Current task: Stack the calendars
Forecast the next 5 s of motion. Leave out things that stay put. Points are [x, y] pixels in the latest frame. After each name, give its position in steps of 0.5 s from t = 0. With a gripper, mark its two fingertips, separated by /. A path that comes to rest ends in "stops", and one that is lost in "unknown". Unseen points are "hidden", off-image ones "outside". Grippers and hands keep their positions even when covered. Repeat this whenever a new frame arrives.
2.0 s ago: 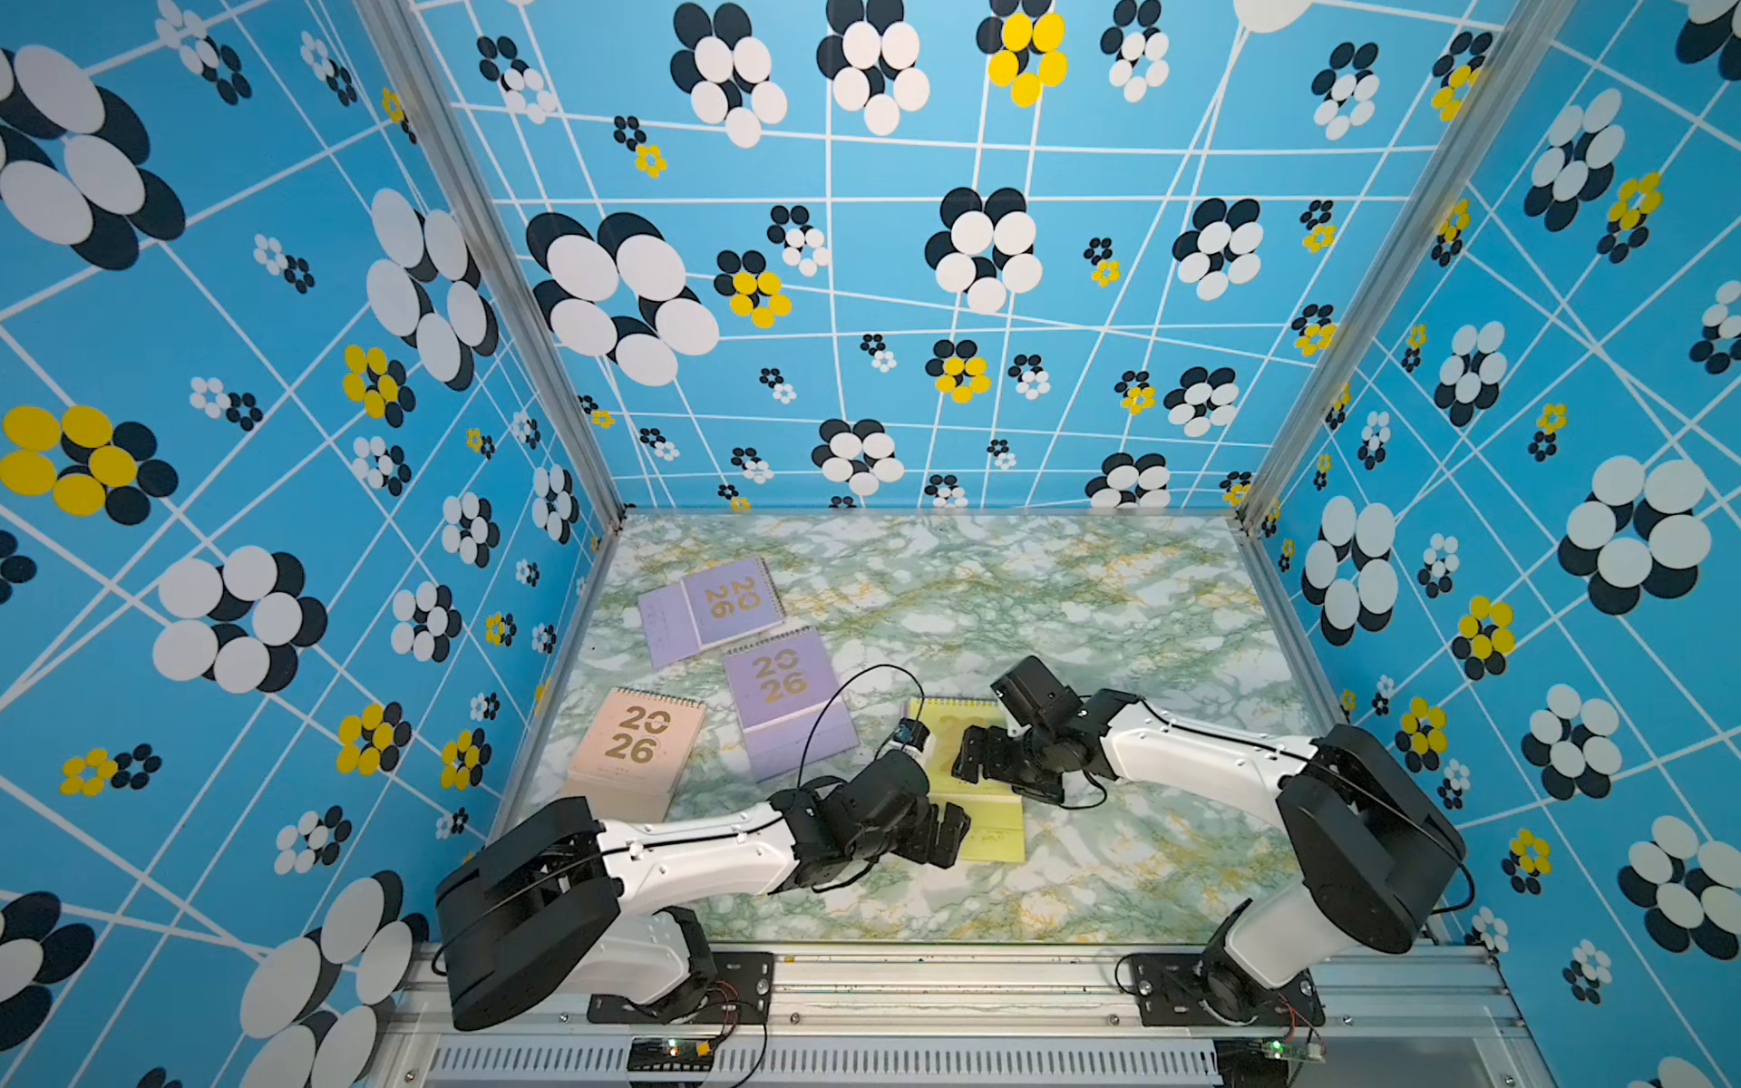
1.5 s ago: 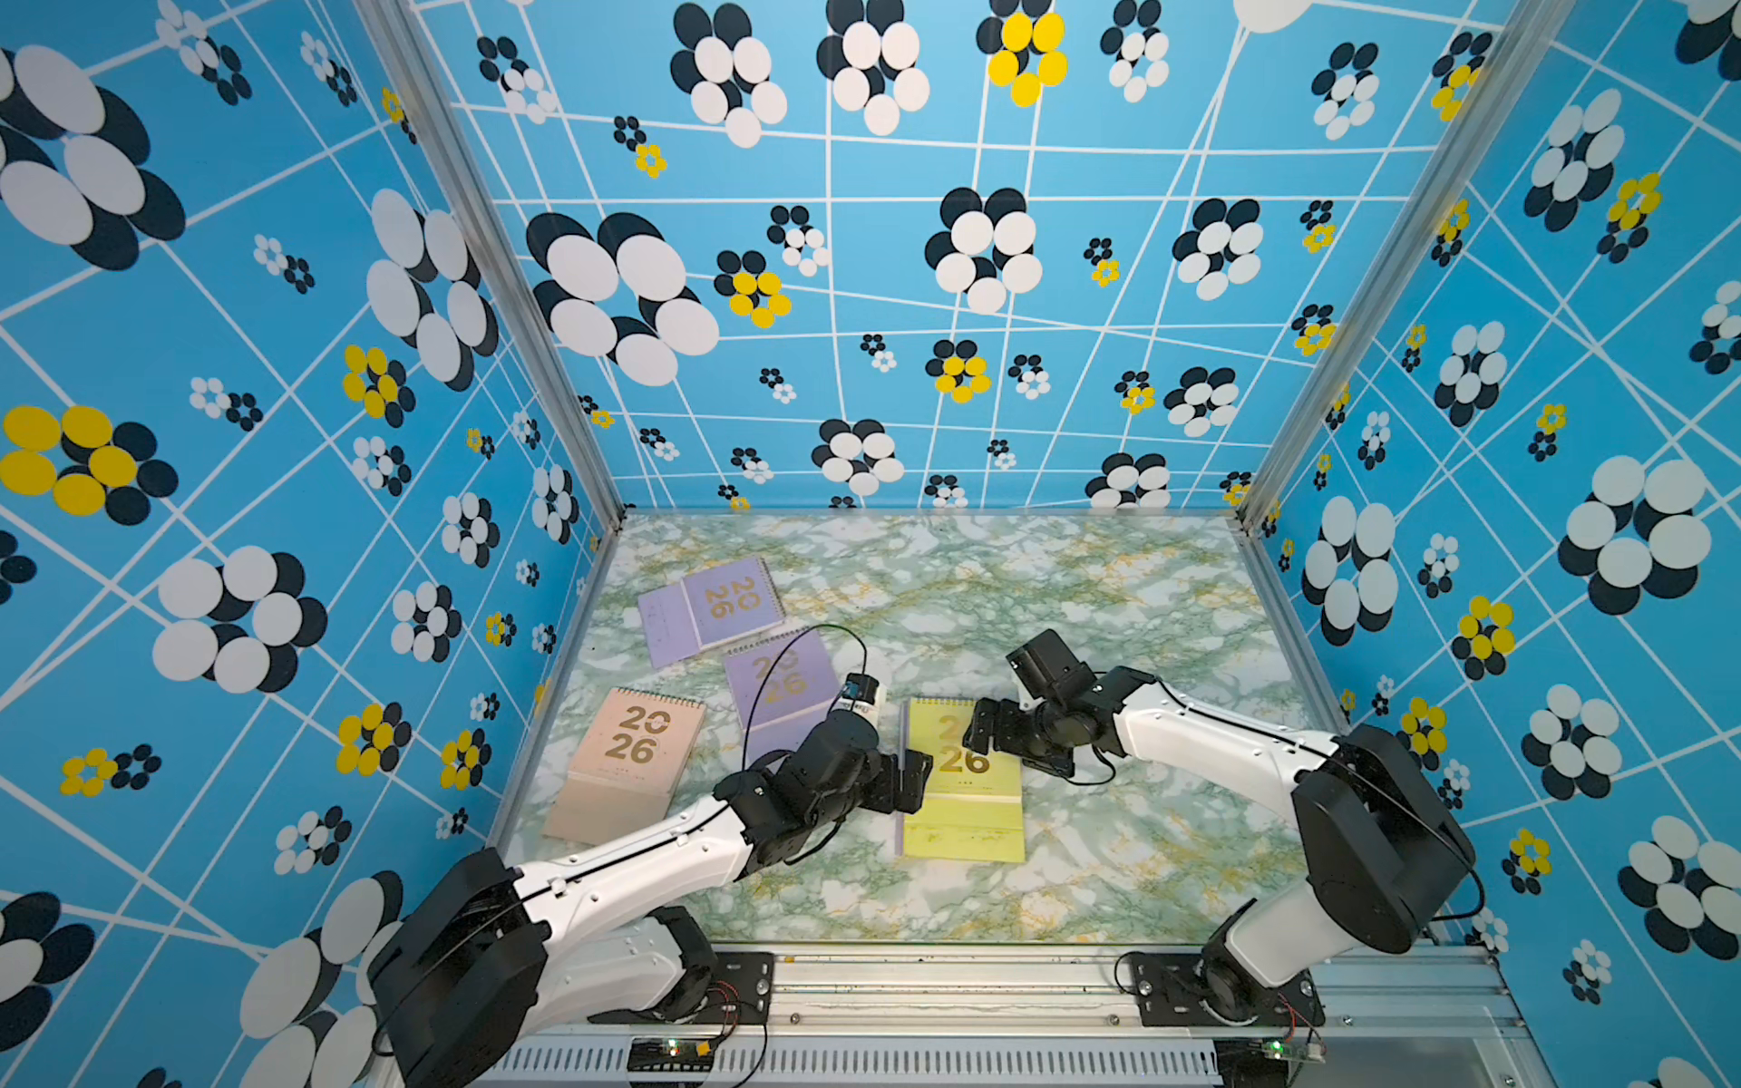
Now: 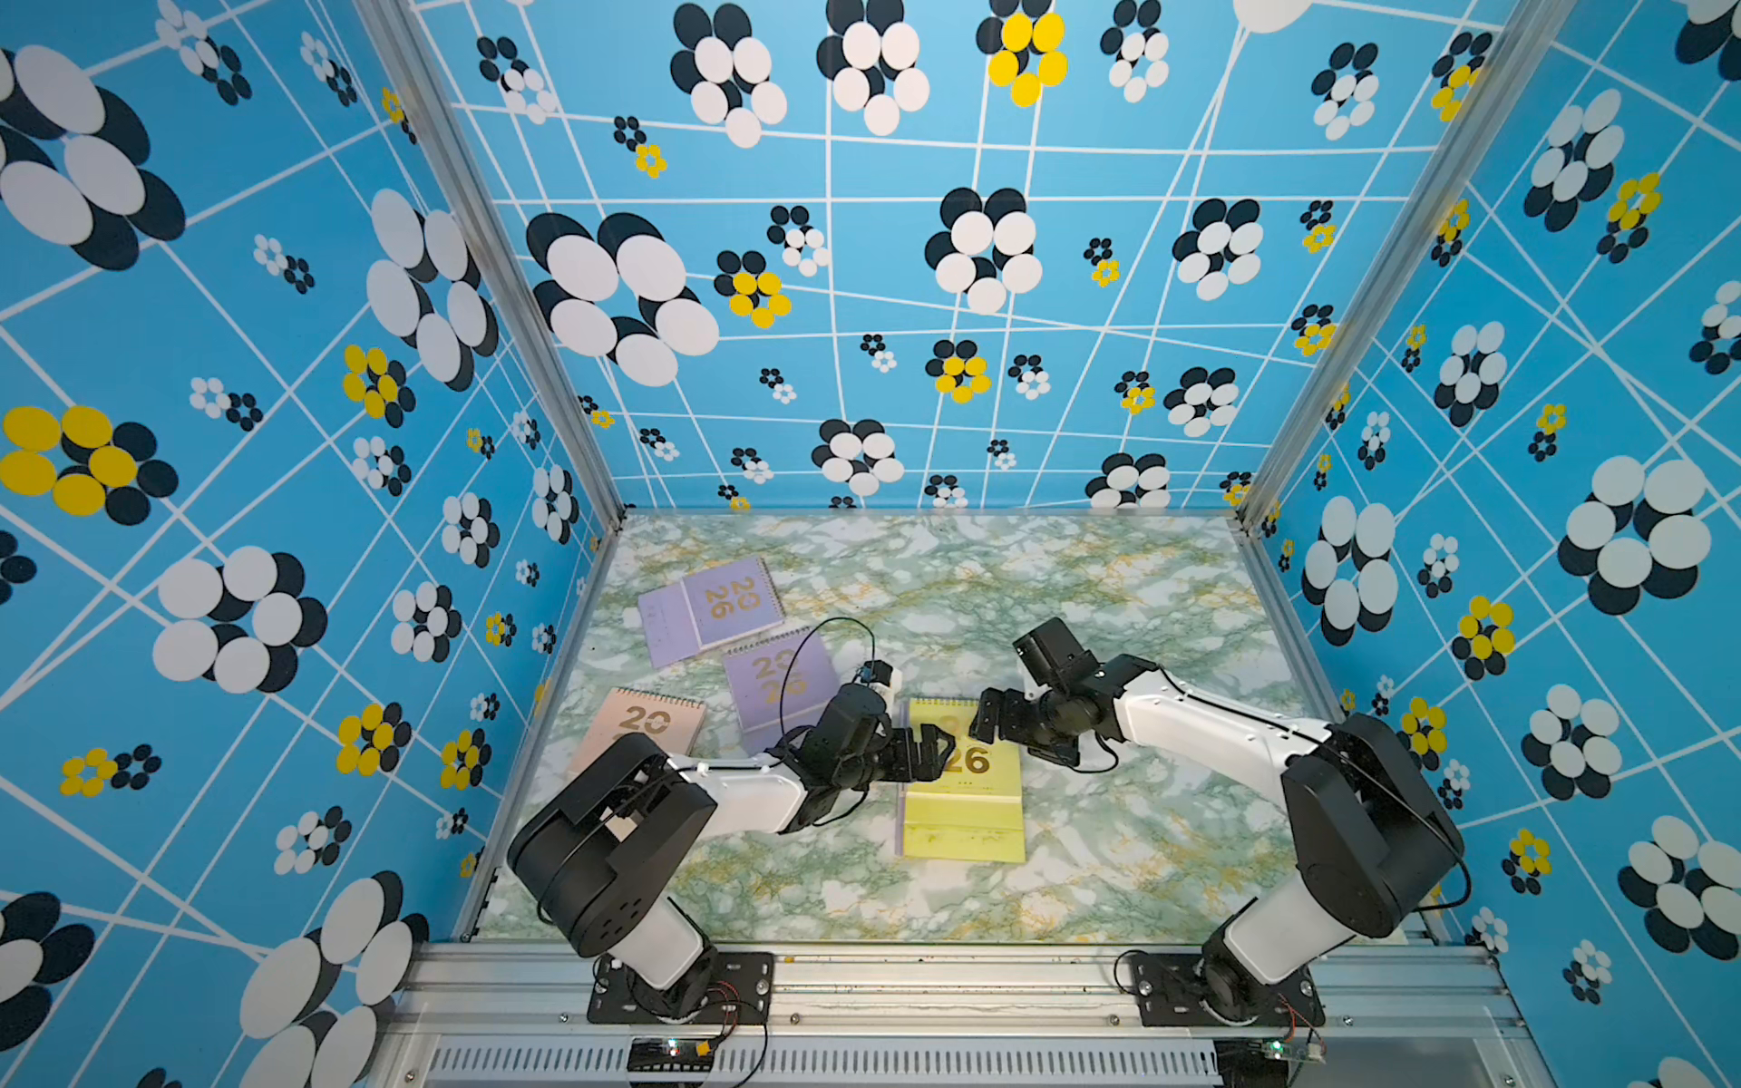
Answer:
robot's left gripper: [899, 741]/[953, 742] [901, 741]/[955, 741] [900, 740]/[954, 740] [900, 741]/[953, 740] [902, 738]/[955, 737] [901, 738]/[955, 737] [898, 723]/[949, 714] [901, 718]/[949, 707] [858, 667]/[917, 664] [716, 680]/[779, 654] [688, 726]/[747, 690]
robot's right gripper: [972, 732]/[1031, 750] [958, 736]/[1015, 753] [956, 735]/[1013, 753] [956, 735]/[1014, 753] [961, 749]/[1020, 766] [955, 754]/[1014, 770] [954, 757]/[1013, 773] [955, 759]/[1014, 774] [973, 707]/[1033, 717] [861, 638]/[913, 633] [825, 640]/[873, 634]

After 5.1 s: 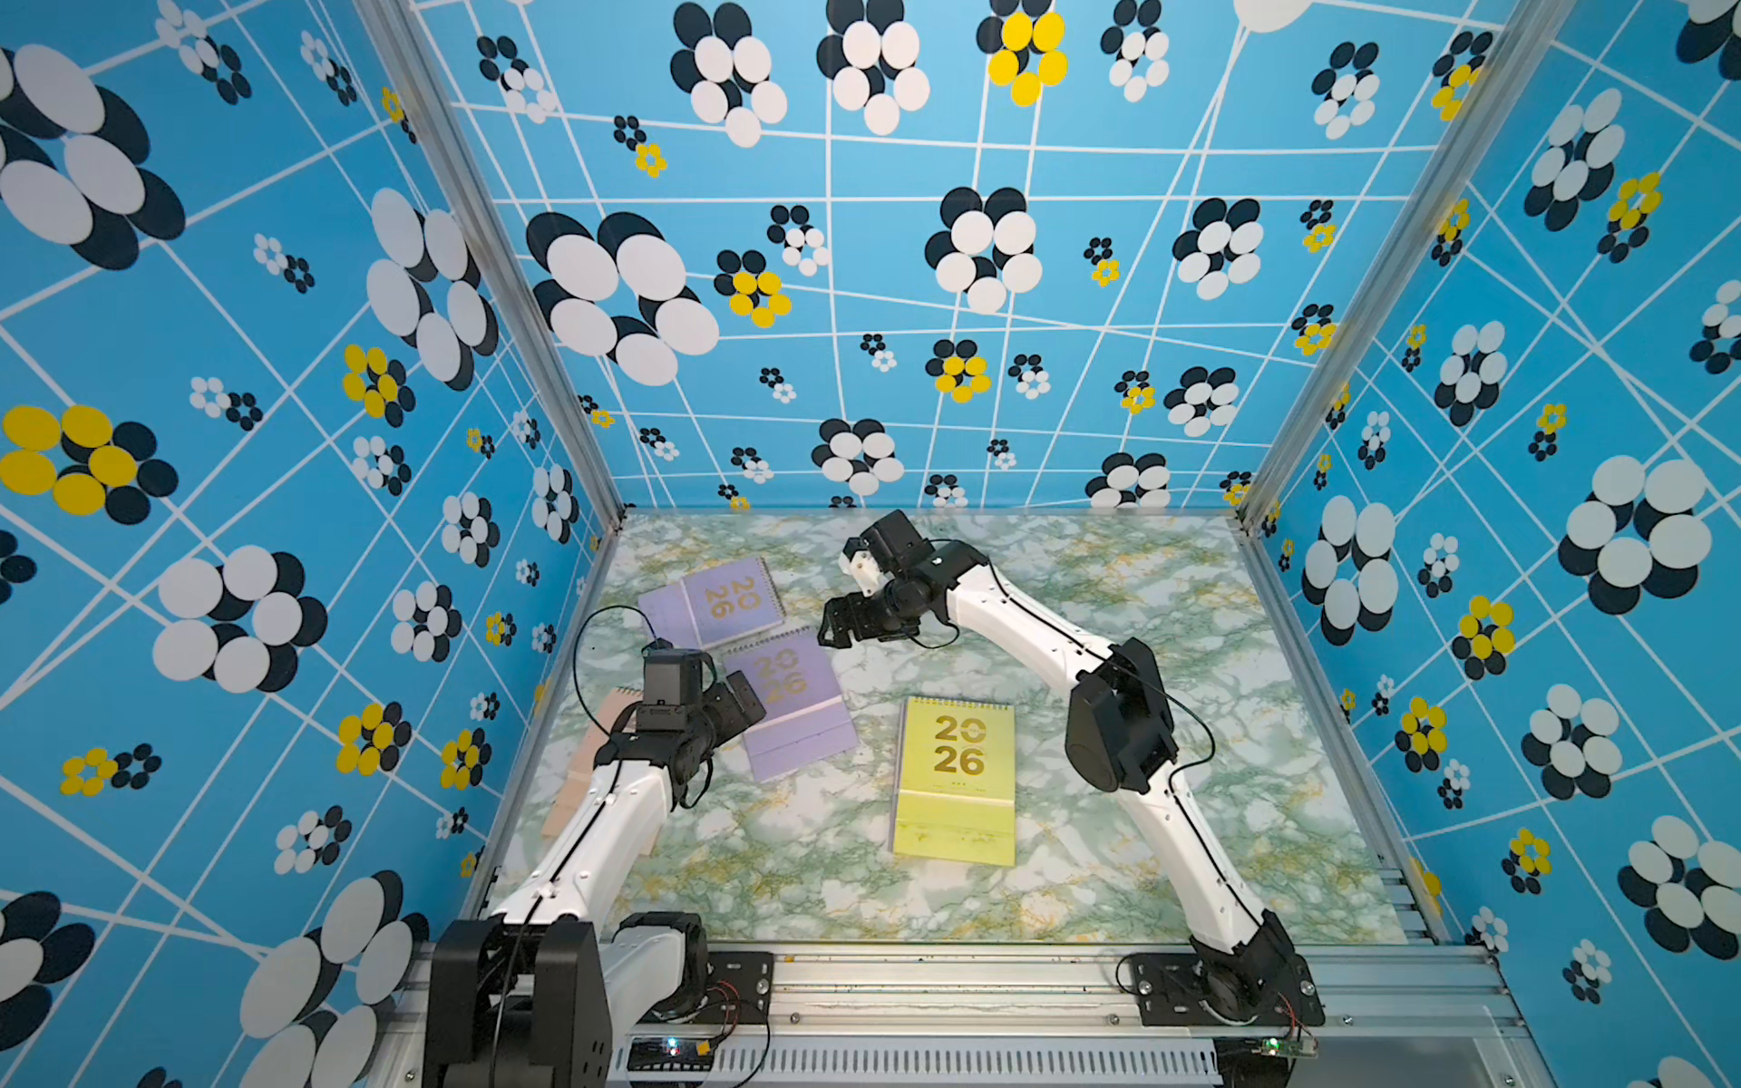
purple 2026 calendar: [789, 702] [789, 702] [789, 702] [790, 702] [793, 701] [795, 696] [797, 689] [799, 682] [802, 678] [809, 675] [820, 665]
robot's left gripper: [692, 729]/[750, 693] [709, 735]/[764, 700] [718, 720]/[770, 685] [730, 709]/[779, 674] [738, 706]/[786, 672] [739, 700]/[786, 669] [739, 682]/[784, 655] [747, 674]/[781, 654] [768, 675]/[793, 661] stops
robot's right gripper: [821, 640]/[869, 633] [814, 660]/[861, 653] [812, 668]/[858, 664] [798, 680]/[845, 675] [795, 682]/[841, 679] [795, 681]/[838, 680] [796, 680]/[838, 680] [799, 678]/[841, 678] [803, 677]/[842, 678] [810, 677]/[848, 676] [833, 664]/[872, 664]

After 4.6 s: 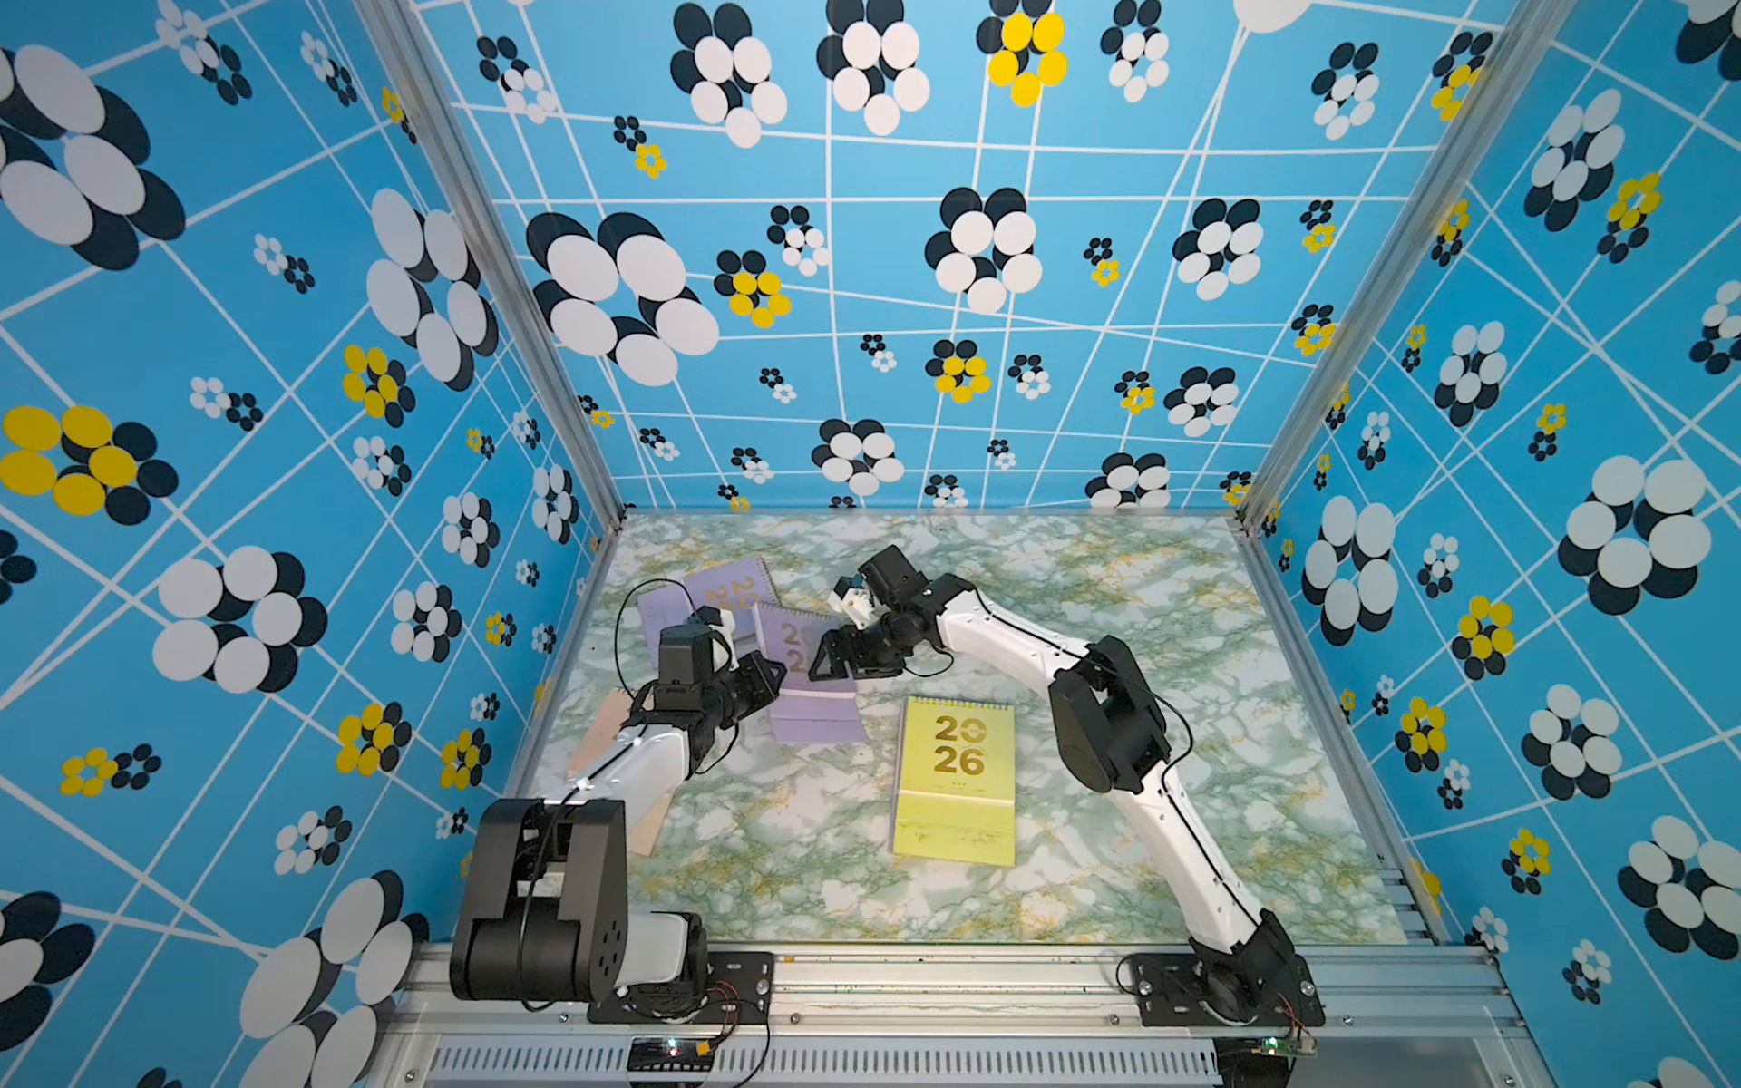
purple 2026 calendar: [811, 675] [822, 663] [834, 650] [846, 636] [858, 623] [862, 617] [862, 615] [890, 626] [949, 668] [978, 743] [976, 761]
robot's left gripper: [777, 673]/[783, 670] [783, 664]/[789, 661] [814, 625]/[818, 624] [823, 614]/[826, 613] [828, 613]/[830, 613] [826, 610]/[828, 610] [825, 609]/[828, 609] [823, 617]/[842, 616] [808, 616]/[842, 621] [822, 627]/[862, 635] [834, 634]/[875, 645]
robot's right gripper: [811, 676]/[849, 675] [850, 647]/[888, 648] [920, 610]/[946, 613] [919, 614]/[934, 617] [895, 620]/[902, 622] [889, 613]/[891, 614] [889, 612]/[890, 612] [898, 623]/[901, 623] [972, 659]/[976, 660] [1002, 744]/[1007, 746] [995, 749]/[999, 752]

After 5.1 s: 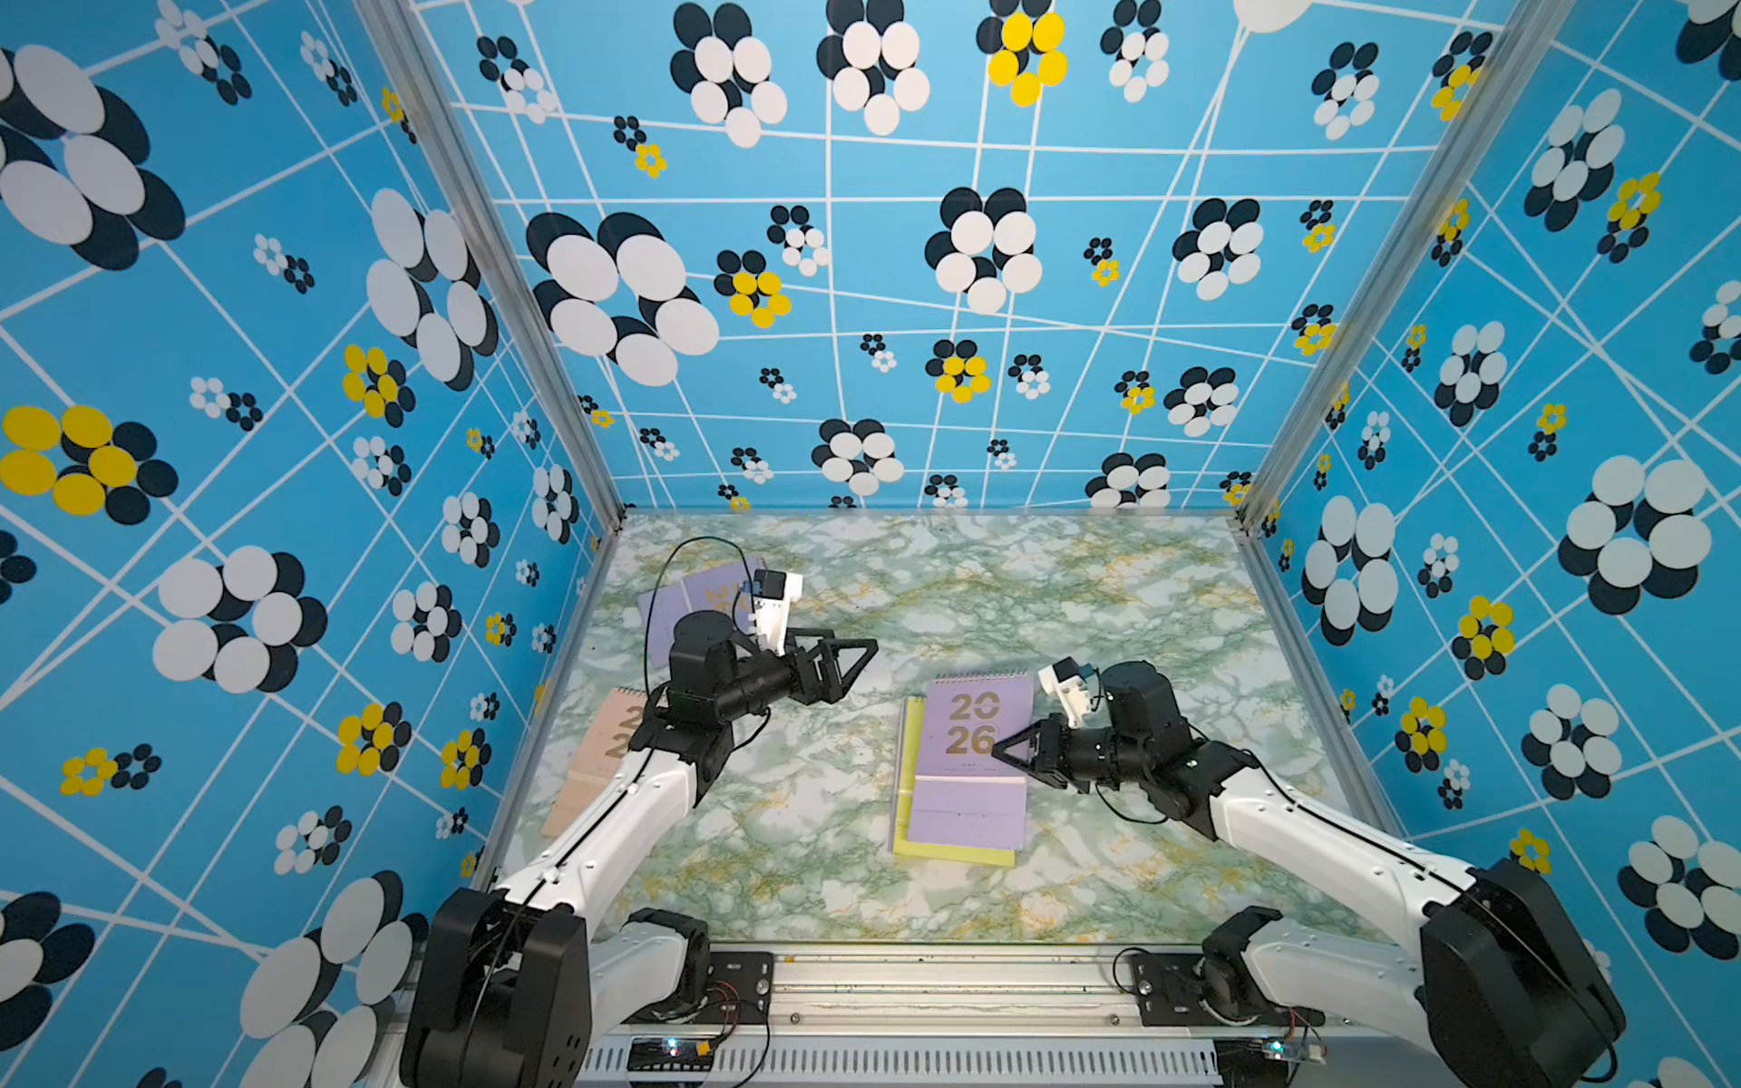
robot's right gripper: [993, 751]/[998, 754] [988, 758]/[992, 761] [984, 758]/[988, 761] [984, 760]/[988, 763] [987, 763]/[994, 767] [995, 769]/[1007, 776] [998, 770]/[1020, 781] stops

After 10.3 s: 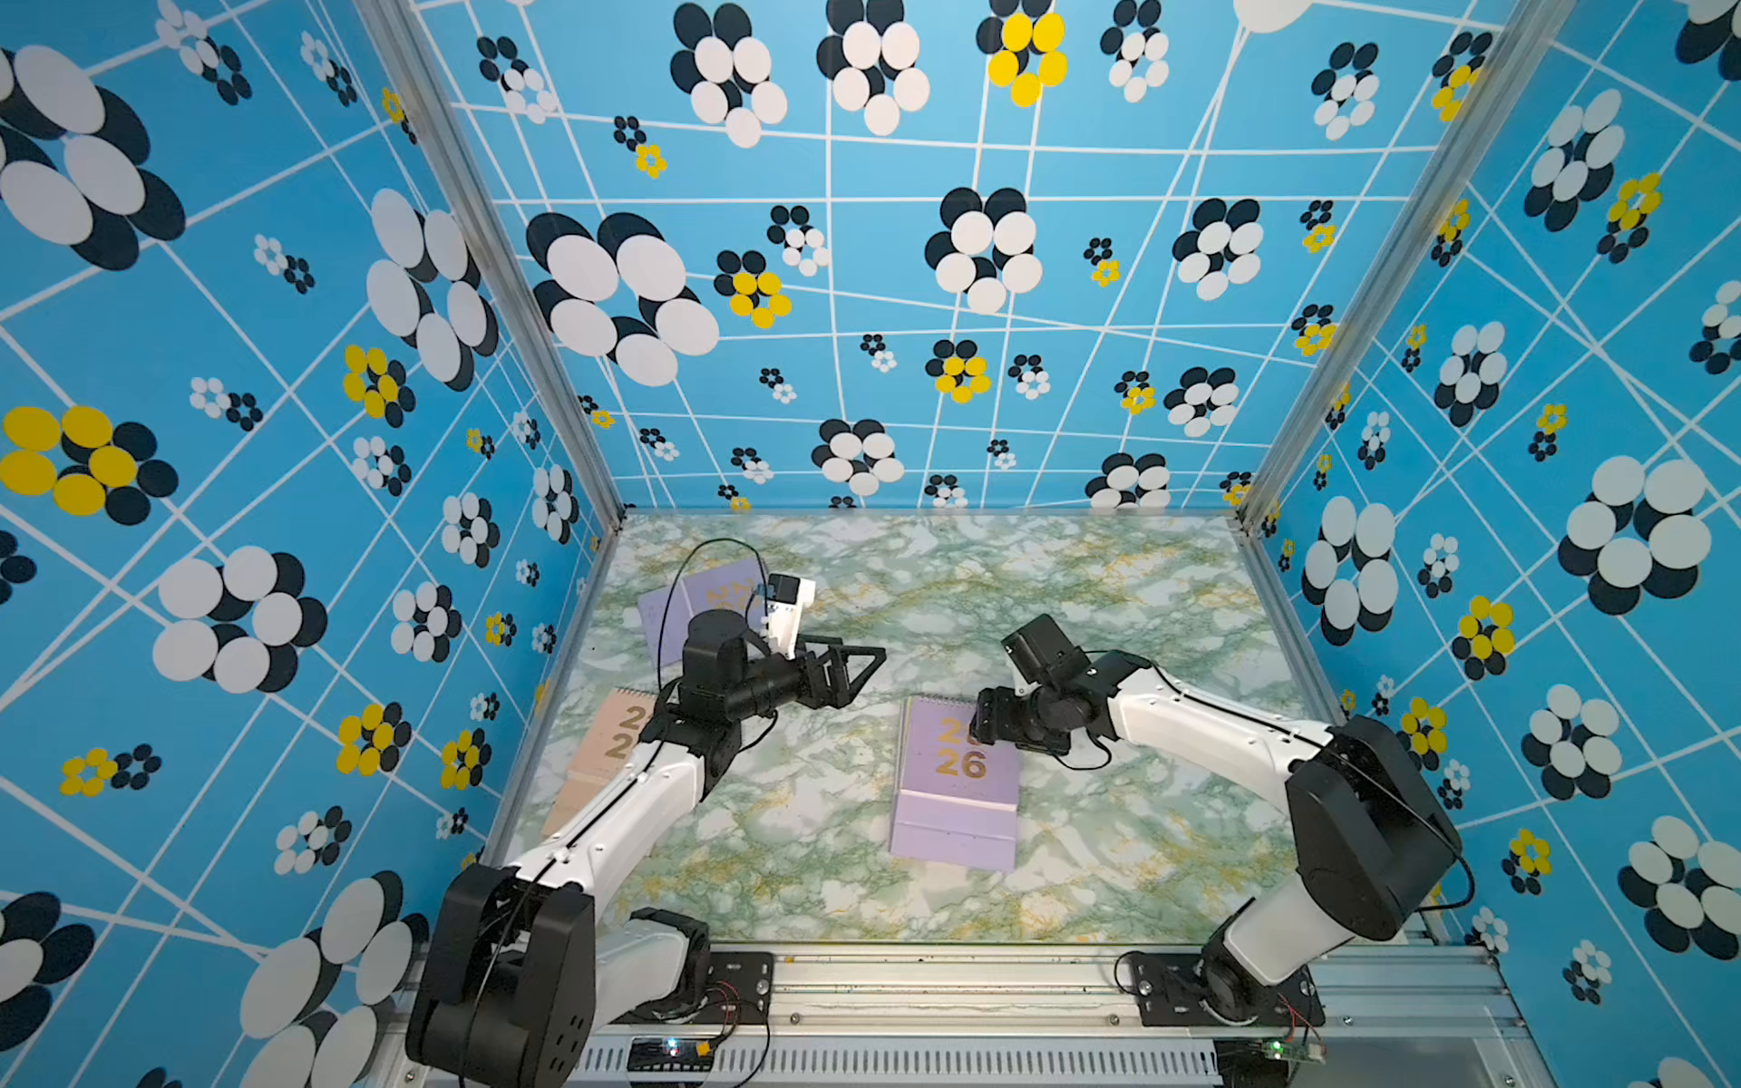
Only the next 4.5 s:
robot's left gripper: [843, 642]/[884, 654] [843, 642]/[884, 654] [843, 644]/[884, 655] [842, 644]/[883, 655] [760, 571]/[813, 562] [668, 528]/[725, 506] [662, 553]/[716, 535] [649, 569]/[706, 555] [643, 589]/[699, 574] [644, 592]/[699, 576]
robot's right gripper: [972, 730]/[1020, 738] [971, 727]/[1018, 735] [968, 724]/[1015, 732] [968, 723]/[1016, 730] [937, 646]/[993, 649] [894, 608]/[952, 611] [876, 615]/[933, 618] [874, 626]/[930, 630] [870, 633]/[926, 637] [856, 627]/[913, 632]

